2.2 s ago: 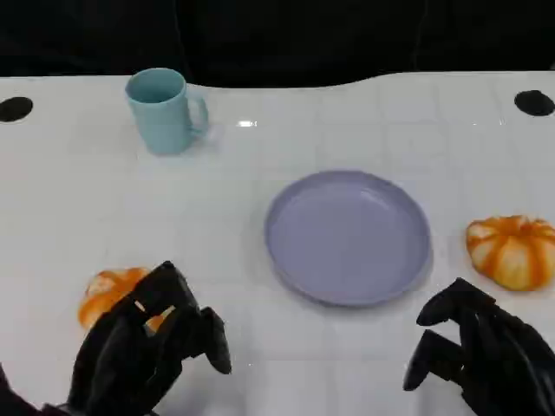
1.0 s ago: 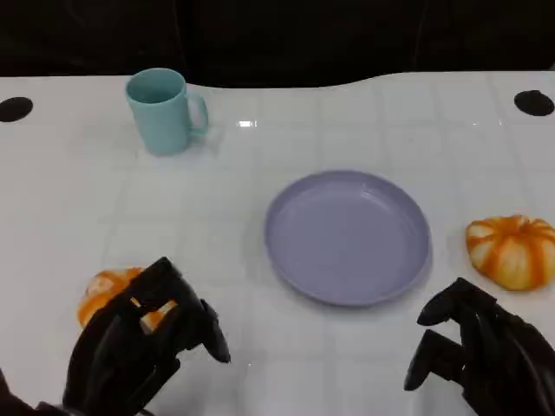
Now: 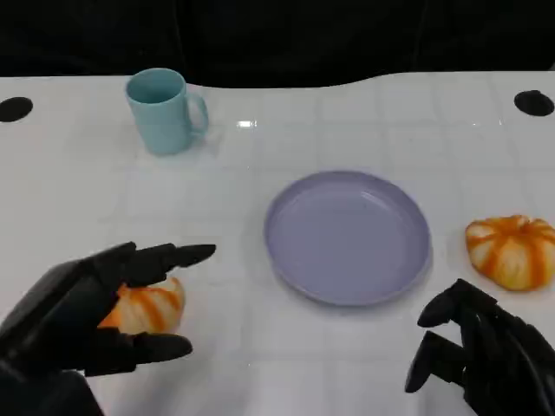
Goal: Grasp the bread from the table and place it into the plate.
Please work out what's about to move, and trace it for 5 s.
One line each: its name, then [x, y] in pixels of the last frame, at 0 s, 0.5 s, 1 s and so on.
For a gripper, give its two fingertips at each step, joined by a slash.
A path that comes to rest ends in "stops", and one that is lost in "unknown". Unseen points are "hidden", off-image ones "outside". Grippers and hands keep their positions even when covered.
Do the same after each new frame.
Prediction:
orange-striped bread roll: [131, 307] [131, 307] [131, 307] [133, 306] [137, 305] [141, 303] [149, 289] [167, 260] [195, 232] [235, 194] [287, 182]
left gripper: [191, 348]/[214, 249] [157, 343]/[199, 231] [130, 344]/[182, 242] [122, 341]/[171, 254] [125, 337]/[169, 263] [129, 333]/[166, 272] [139, 319]/[167, 270] [161, 294]/[182, 249] [193, 265]/[209, 220] [242, 226]/[248, 182] [285, 214]/[299, 173]

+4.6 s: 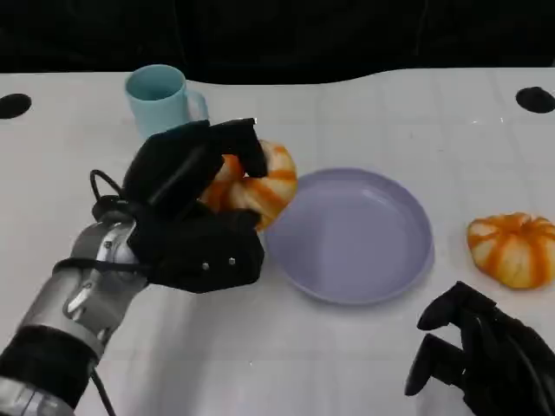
orange-striped bread roll: [247, 185] [297, 181] [334, 192] [328, 209] [323, 226] [320, 236] stops
left gripper: [253, 219]/[260, 175] [293, 213]/[309, 172] [325, 225]/[348, 186] [331, 231]/[359, 173] [336, 238]/[369, 160] [332, 236]/[373, 149] [325, 235]/[361, 148] [318, 236]/[342, 153] [308, 247]/[319, 168] [284, 297]/[281, 229] [260, 348]/[242, 289]

